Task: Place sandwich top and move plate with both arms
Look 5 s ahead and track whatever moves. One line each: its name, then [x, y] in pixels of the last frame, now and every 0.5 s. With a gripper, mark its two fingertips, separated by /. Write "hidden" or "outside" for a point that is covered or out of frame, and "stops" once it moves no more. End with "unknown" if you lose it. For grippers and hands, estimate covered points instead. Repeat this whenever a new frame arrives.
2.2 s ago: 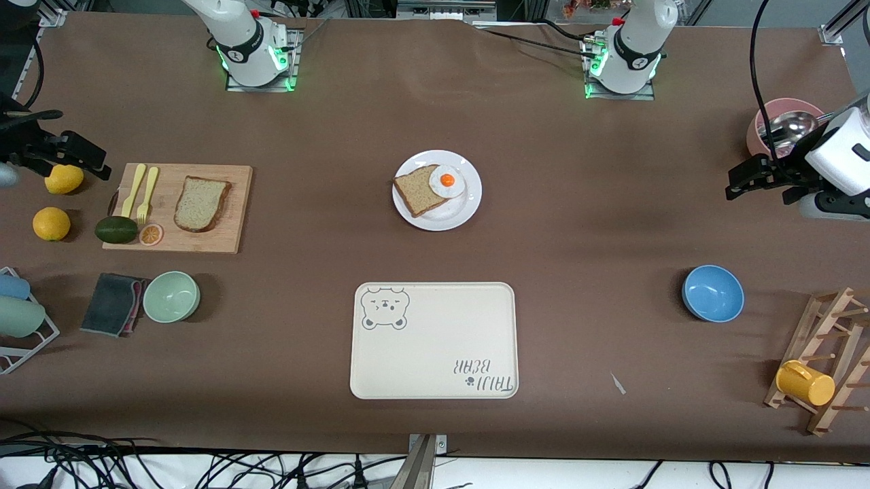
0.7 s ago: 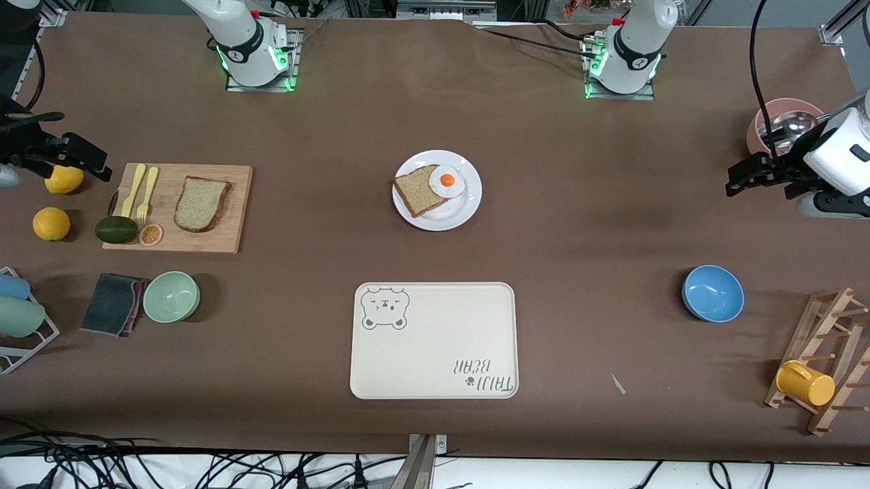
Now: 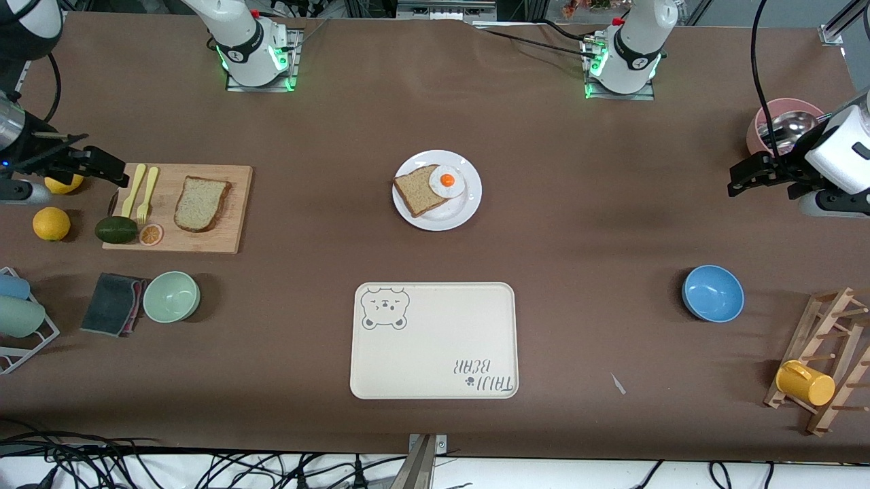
plain bread slice: [201, 204] [201, 204] [201, 204] [201, 204] [201, 204] [201, 204] [201, 204] [201, 204] [213, 201] [238, 196] [298, 184]
robot's right gripper: [73, 180]/[124, 182] [98, 188]/[147, 194] [145, 200]/[187, 210] [167, 200]/[200, 213] [182, 213]/[207, 228] [197, 216]/[216, 228] [200, 218]/[215, 228] [206, 222]/[208, 224] [205, 221]/[208, 222] [230, 221]/[232, 222] [304, 205]/[307, 206]

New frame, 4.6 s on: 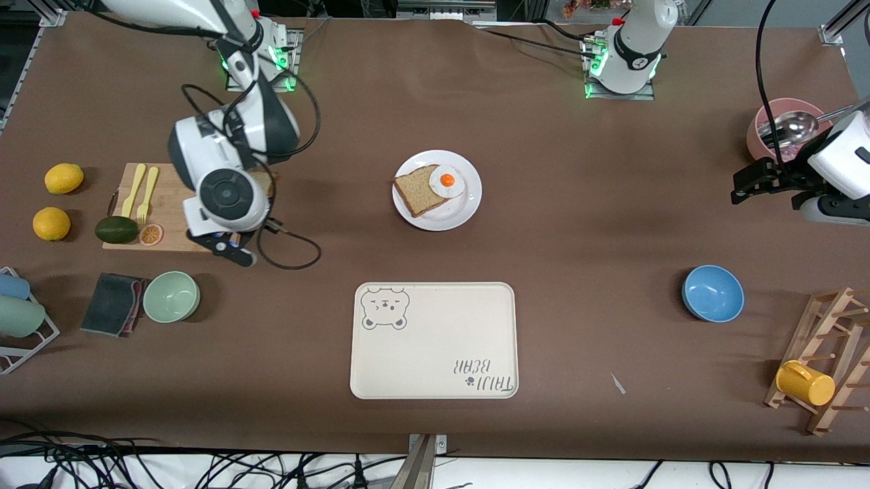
plain bread slice: [245, 194] [317, 180] [355, 162] hidden hidden [428, 181] stops
robot's left gripper: [735, 198]/[791, 204] [734, 199]/[789, 205] [734, 199]/[790, 205] [737, 200]/[793, 205] [742, 201]/[798, 205] [742, 203]/[798, 207] [745, 203]/[800, 207] [747, 203]/[802, 206] [747, 204]/[801, 206] [746, 204]/[801, 206] [726, 212]/[778, 215]
robot's right gripper: [253, 216]/[255, 218] [316, 202]/[318, 203] [360, 182]/[363, 184] [420, 179]/[422, 180] [424, 189]/[427, 190] [425, 193]/[427, 194] [433, 189]/[435, 190] [440, 197]/[442, 198] [433, 197]/[454, 208] [422, 201]/[457, 217] [351, 217]/[392, 228]

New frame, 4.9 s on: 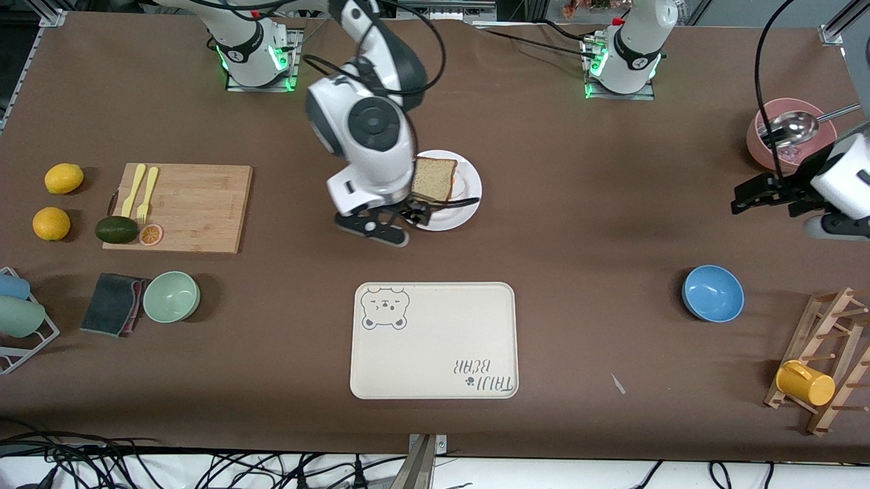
robot's left gripper: [733, 209]/[786, 211] [732, 218]/[785, 219] [717, 224]/[765, 226] [680, 237]/[720, 243] [625, 249]/[657, 257] [554, 246]/[576, 260] [507, 220]/[528, 236] [488, 207]/[503, 223] [470, 196]/[484, 212] [463, 194]/[476, 212] [463, 194]/[475, 211]
robot's right gripper: [371, 211]/[411, 224] [269, 248]/[315, 253] [174, 260]/[224, 260] [110, 226]/[163, 226] [37, 194]/[93, 196] [22, 170]/[79, 173] [31, 161]/[87, 162] [38, 170]/[93, 171] [43, 176]/[96, 177] [42, 176]/[95, 177] [23, 173]/[78, 176]

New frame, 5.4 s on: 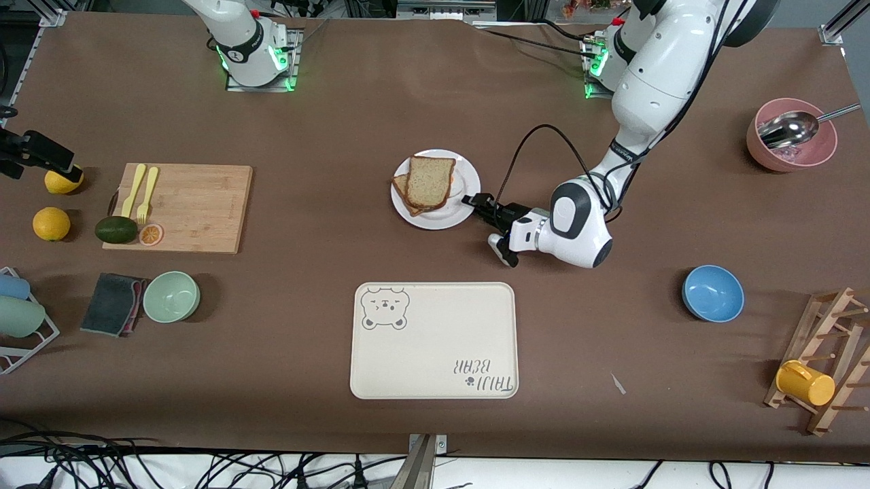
plain bread slice: [430, 182] [427, 180] [426, 179] [426, 179] [423, 186] [424, 209] [424, 249] [428, 301] [429, 340] [428, 350] [427, 350]
white round plate: [435, 189] [432, 187] [431, 186] [431, 186] [431, 189] [431, 211] [432, 248] [436, 297] [435, 335] [434, 345] [432, 345]
sandwich base bread slice: [420, 189] [417, 188] [415, 187] [415, 187] [414, 192] [413, 216] [413, 258] [419, 311] [423, 349] [424, 359] [423, 358]
robot's left gripper: [462, 198]/[467, 205] [461, 197]/[465, 203] [458, 195]/[463, 202] [456, 195]/[460, 200] [459, 200]/[460, 201] [466, 221]/[467, 222] [462, 249]/[463, 249] [475, 297]/[476, 297] [470, 327]/[470, 327] stops
robot's right gripper: [23, 174]/[77, 177] [20, 175]/[75, 178] [7, 172]/[59, 177] [16, 177]/[67, 182] [68, 203]/[119, 203] [67, 203]/[118, 202] [74, 191]/[124, 190] stops

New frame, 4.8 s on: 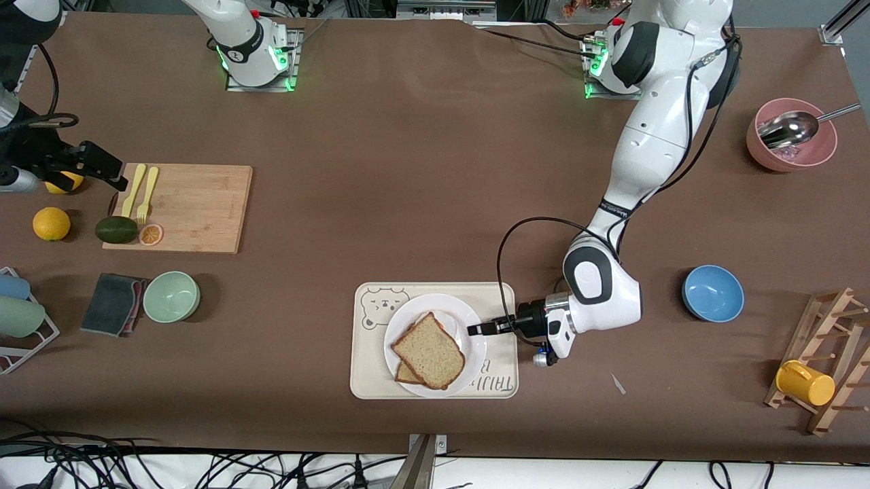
robot's left gripper: [467, 331]/[467, 330] [462, 330]/[464, 329] [464, 335]/[474, 332] [474, 341]/[490, 340] [526, 323]/[552, 330] [593, 297]/[629, 307] [661, 265]/[710, 276] [725, 222]/[780, 229] [750, 206]/[806, 210] [755, 198]/[811, 200] [750, 169]/[806, 172]

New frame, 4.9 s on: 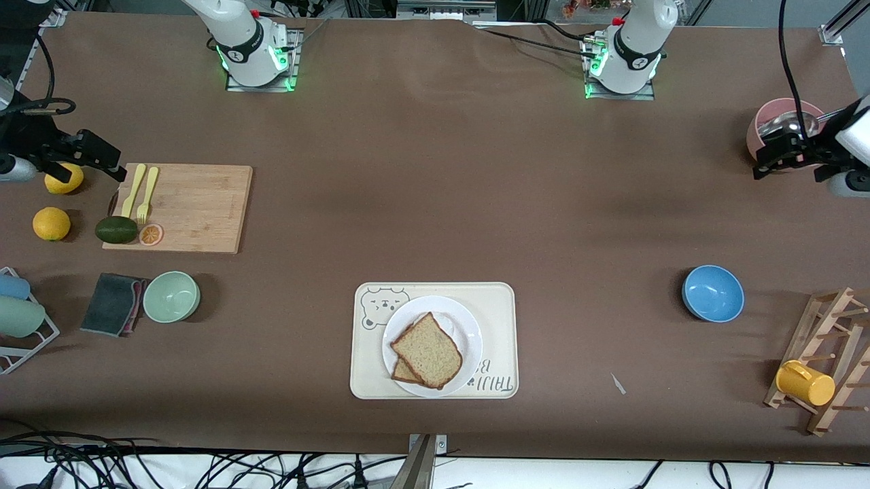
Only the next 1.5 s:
robot's left gripper: [757, 174]/[814, 176] [743, 166]/[798, 174] [741, 168]/[795, 177] [741, 174]/[795, 183]

